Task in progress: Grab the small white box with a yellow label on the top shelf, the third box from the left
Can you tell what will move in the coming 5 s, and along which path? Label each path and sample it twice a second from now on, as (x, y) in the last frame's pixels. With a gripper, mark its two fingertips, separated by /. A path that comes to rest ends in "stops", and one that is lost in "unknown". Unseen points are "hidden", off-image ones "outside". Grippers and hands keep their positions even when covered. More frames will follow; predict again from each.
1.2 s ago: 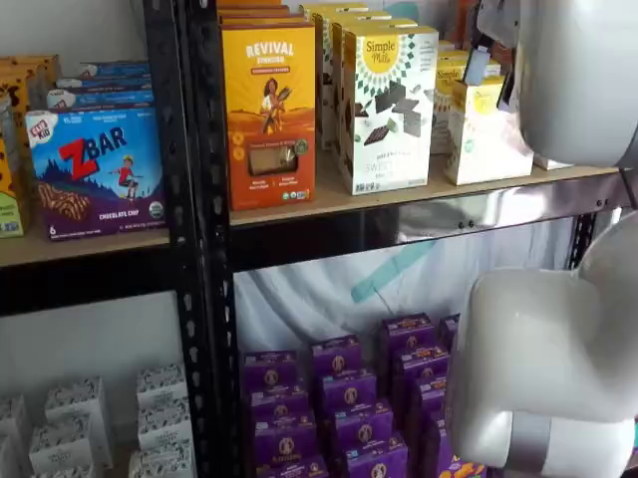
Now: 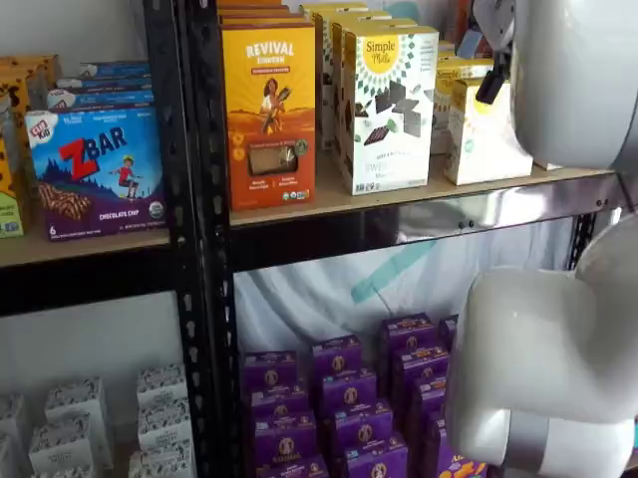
small white box with yellow label: (490, 130) (490, 130) (490, 130) (490, 130) (490, 130) (491, 130) (492, 130) (493, 130) (495, 130) (501, 133) (507, 136)
robot gripper: (465, 57)/(484, 102) (466, 78)/(491, 114) (468, 82)/(496, 117) (469, 86)/(498, 121) (469, 91)/(496, 125) (472, 96)/(492, 127) (474, 101)/(490, 125) (476, 104)/(488, 124) (478, 106)/(488, 124) (485, 108)/(495, 126) (492, 111)/(502, 128)

